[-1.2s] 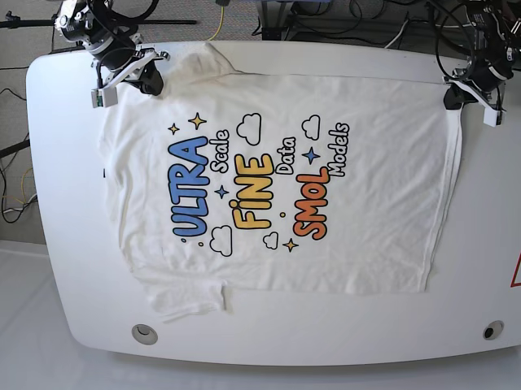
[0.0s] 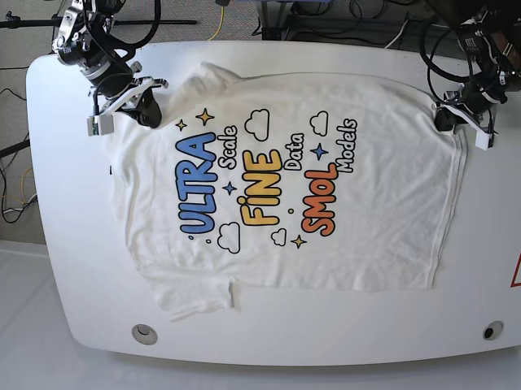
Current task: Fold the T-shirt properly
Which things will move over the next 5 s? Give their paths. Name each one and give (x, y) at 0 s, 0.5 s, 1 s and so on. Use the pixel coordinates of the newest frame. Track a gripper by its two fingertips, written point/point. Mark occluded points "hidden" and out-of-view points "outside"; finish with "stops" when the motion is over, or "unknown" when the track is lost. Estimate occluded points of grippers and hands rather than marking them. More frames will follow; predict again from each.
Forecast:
white printed T-shirt: (279, 184) (278, 196) (277, 206) (276, 210) (275, 212) (275, 213) (276, 214) stops
robot's left gripper: (443, 128)/(443, 128) (451, 154)/(450, 154) (461, 179)/(461, 179) (461, 190)/(460, 190) (450, 208)/(449, 208) (450, 200)/(450, 200) (461, 205)/(460, 205) (458, 199)/(457, 199) (454, 191)/(454, 191) (456, 196)/(455, 196) (459, 197)/(459, 197)
robot's right gripper: (157, 124)/(156, 124) (154, 150)/(152, 150) (150, 171)/(149, 171) (147, 185)/(146, 184) (135, 199)/(134, 199) (138, 191)/(137, 191) (134, 194)/(133, 194) (135, 193)/(134, 193) (136, 193)/(135, 192) (137, 193)/(136, 192) (154, 191)/(151, 191)

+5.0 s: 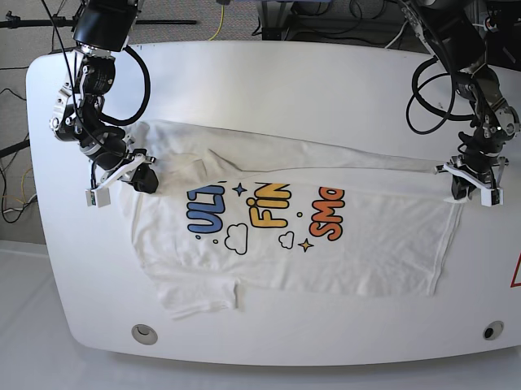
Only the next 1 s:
robot's left gripper: (459, 197)/(459, 197) (478, 200)/(455, 202) (477, 188)/(451, 188)
robot's right gripper: (154, 191)/(151, 191) (149, 188)/(136, 186) (132, 180)/(117, 178)

